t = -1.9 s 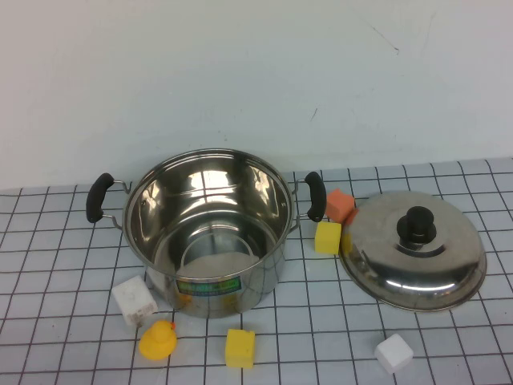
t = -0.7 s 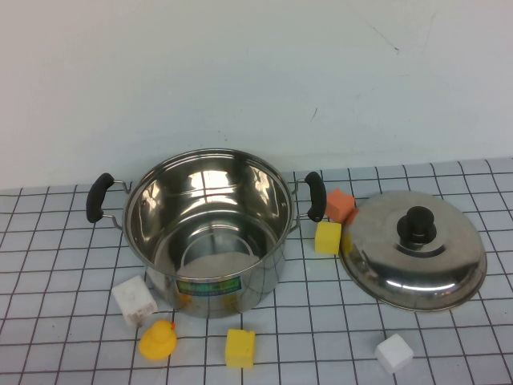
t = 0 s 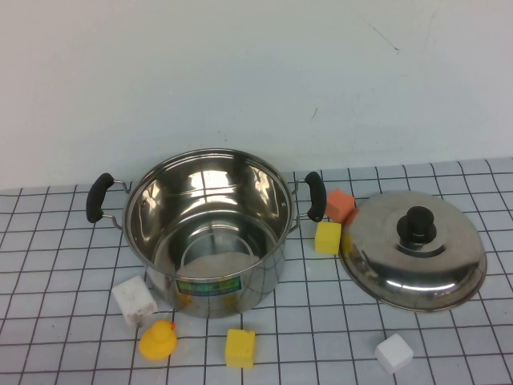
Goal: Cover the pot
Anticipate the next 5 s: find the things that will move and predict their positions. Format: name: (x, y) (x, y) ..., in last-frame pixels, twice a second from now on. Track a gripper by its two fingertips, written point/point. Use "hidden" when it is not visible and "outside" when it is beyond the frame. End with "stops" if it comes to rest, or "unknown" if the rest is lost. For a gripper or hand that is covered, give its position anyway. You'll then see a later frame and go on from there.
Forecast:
steel lid with black knob: (413, 249) (413, 249) (413, 249) (413, 249) (413, 249) (411, 249) (414, 248) (430, 233) (475, 150) (306, 151) (228, 179)
robot's right gripper: outside outside outside (500, 153)/outside (416, 202)/(456, 194) (393, 220)/(429, 213) (399, 219)/(432, 213) (422, 195)/(447, 191) (484, 92)/outside (288, 97)/(313, 83) (193, 142)/(214, 127)

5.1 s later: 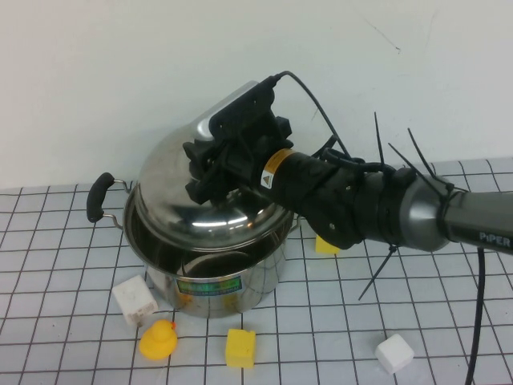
steel lid with black knob: (217, 185) (207, 192) (207, 197) (206, 203) (206, 207) (206, 208) (207, 208) (207, 209) (208, 209) (211, 210) (217, 212)
robot's right gripper: (189, 147)/(210, 132) (179, 154)/(201, 140) (181, 167)/(202, 152) (179, 171)/(200, 157) (179, 173)/(200, 159) (181, 176)/(201, 160) (180, 178)/(203, 160) (182, 164)/(208, 144) (187, 177)/(213, 157) (192, 178)/(213, 162) (198, 182)/(218, 166)

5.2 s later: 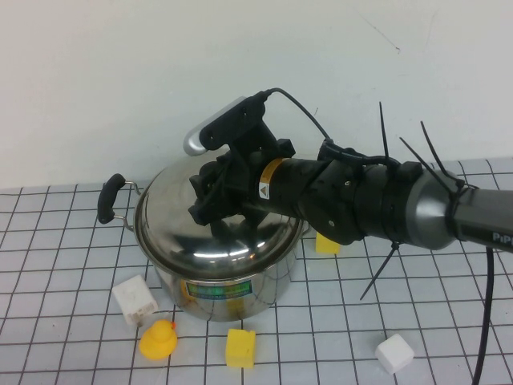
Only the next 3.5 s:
robot's right gripper: (196, 181)/(219, 164) (213, 126)/(238, 108) (400, 141)/(400, 141) outside outside outside outside outside

